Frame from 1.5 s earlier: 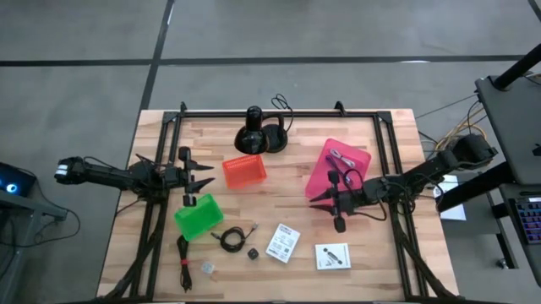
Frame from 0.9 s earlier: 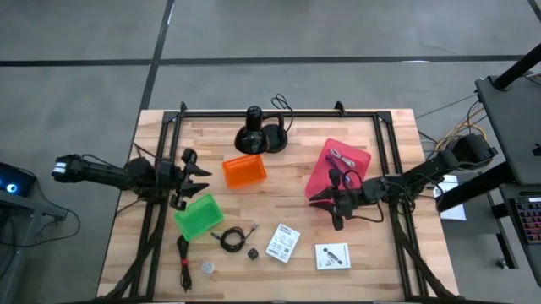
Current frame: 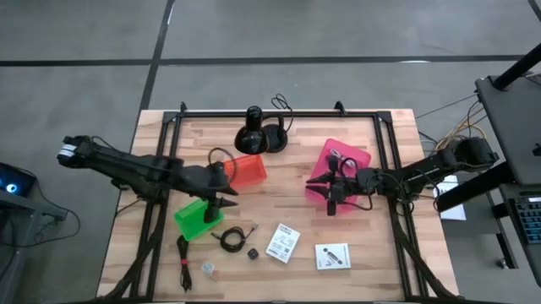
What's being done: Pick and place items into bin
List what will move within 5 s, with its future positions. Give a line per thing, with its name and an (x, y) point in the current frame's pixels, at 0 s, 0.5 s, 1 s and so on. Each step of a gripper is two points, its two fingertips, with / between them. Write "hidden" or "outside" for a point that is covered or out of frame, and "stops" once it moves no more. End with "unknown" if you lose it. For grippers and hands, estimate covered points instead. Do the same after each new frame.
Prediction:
coiled black cable: (233, 239) (233, 239) (233, 239) (233, 239) (233, 239) (233, 239) (233, 239) (233, 239) (230, 236) (241, 220) (252, 205)
robot's left gripper: (238, 194)/(237, 202) (232, 201)/(233, 209) (229, 220)/(230, 228) (229, 224)/(231, 231) (236, 226)/(236, 233) (234, 230)/(234, 237) (233, 230)/(233, 238) (233, 232)/(233, 235) (226, 231)/(226, 232) (234, 228)/(234, 229) (253, 202)/(253, 203)

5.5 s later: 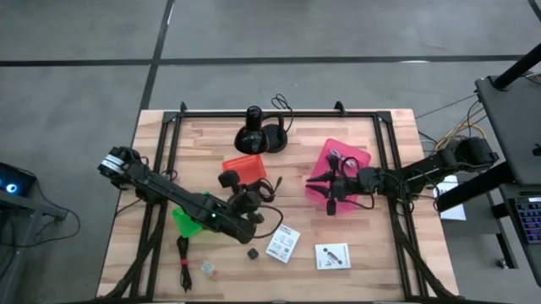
coiled black cable: (264, 190) (266, 188) (267, 184) (274, 180) (285, 178) (289, 177) (295, 175) (300, 176) (303, 177) (304, 177) (306, 171)
robot's left gripper: (260, 180)/(261, 181) (263, 178)/(263, 179) (262, 175)/(263, 176) (271, 174)/(272, 175) (280, 169)/(280, 169) (285, 168)/(286, 168) (290, 166)/(290, 166) (295, 168)/(295, 168) (297, 169)/(297, 170) stops

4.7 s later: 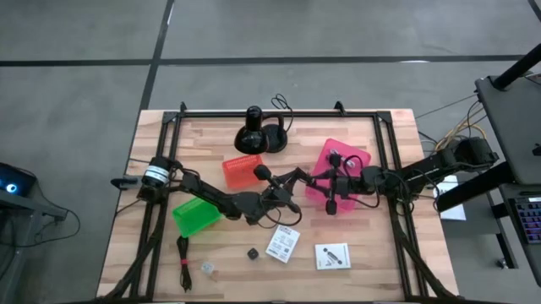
coiled black cable: (305, 177) (306, 166) (309, 156) (317, 150) (324, 146) (327, 151) (331, 155) (334, 158) (336, 161) (338, 167) (332, 171)
robot's left gripper: (297, 170)/(298, 171) (296, 169)/(299, 173) (288, 165)/(294, 172) (281, 176)/(287, 183) (263, 189)/(265, 200) (260, 188)/(260, 198) (260, 182)/(260, 192) (260, 181)/(260, 191) stops
robot's right gripper: (305, 183)/(305, 179) (305, 179)/(305, 178) (310, 163)/(310, 162) (318, 153)/(318, 152) (323, 151)/(324, 150) (327, 157)/(328, 157) (332, 161)/(333, 160) (338, 167)/(339, 166) (339, 168)/(340, 167) (337, 169)/(340, 166) (335, 168)/(341, 163)

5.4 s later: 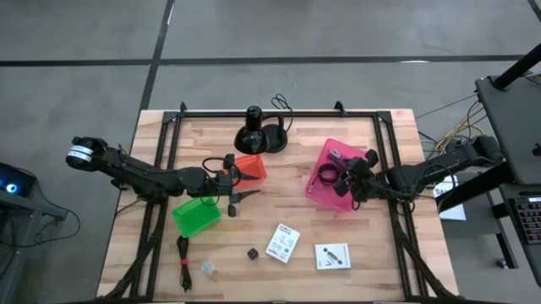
robot's left gripper: (259, 178)/(260, 188) (260, 185)/(260, 195) (257, 206)/(254, 216) (243, 208)/(246, 214) (208, 221)/(216, 224) (187, 245)/(196, 247) (178, 256)/(188, 258) (189, 248)/(198, 249) (185, 256)/(194, 257) (182, 262)/(191, 264) (181, 266)/(189, 268)

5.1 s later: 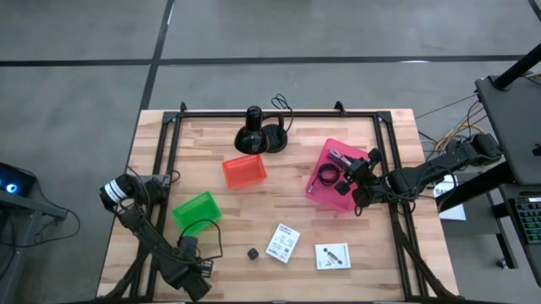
black cable with red tie: (184, 263) (184, 263) (183, 263) (180, 267) (177, 270) (179, 268) (192, 256) (220, 235) (252, 212) (257, 207) (259, 202)
robot's left gripper: (180, 265)/(189, 267) (179, 263)/(188, 265) (183, 264)/(186, 265) (176, 270)/(178, 271) (176, 272)/(178, 273) (182, 269)/(184, 270) (198, 260)/(200, 262) (222, 231)/(223, 233) (256, 206)/(256, 208) (261, 201)/(261, 203) (262, 198)/(263, 200)
robot's right gripper: (340, 159)/(342, 156) (340, 159)/(342, 156) (340, 159)/(342, 156) (340, 159)/(342, 156) (340, 159)/(342, 157) (340, 159)/(342, 157) (340, 159)/(342, 156) (340, 159)/(342, 156) (334, 163)/(336, 161) (320, 192)/(320, 189) (322, 194)/(323, 187)

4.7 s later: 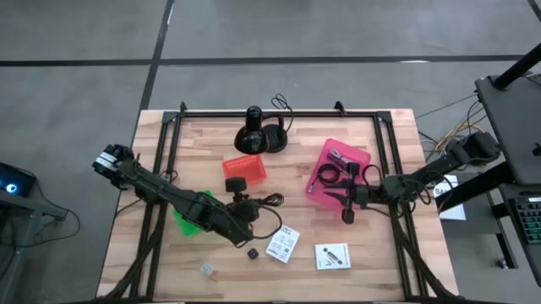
black cable with red tie: (258, 204) (260, 201) (271, 198) (276, 197) (279, 196) (280, 196) (280, 196) (280, 193) (281, 191) (286, 187) (293, 183)
robot's left gripper: (261, 200)/(262, 202) (263, 197)/(263, 199) (278, 195)/(278, 198) (286, 194)/(287, 196) (287, 193)/(287, 195) (287, 193)/(287, 195) (286, 193)/(286, 195) (286, 190)/(287, 192) stops
robot's right gripper: (322, 192)/(323, 189) (322, 196)/(323, 185) (323, 205)/(322, 193) (322, 202)/(321, 190) (317, 201)/(315, 189) (297, 197)/(297, 185) (293, 201)/(292, 189) (289, 204)/(288, 191) (283, 201)/(282, 190) (283, 194)/(283, 193) (284, 190)/(284, 189)

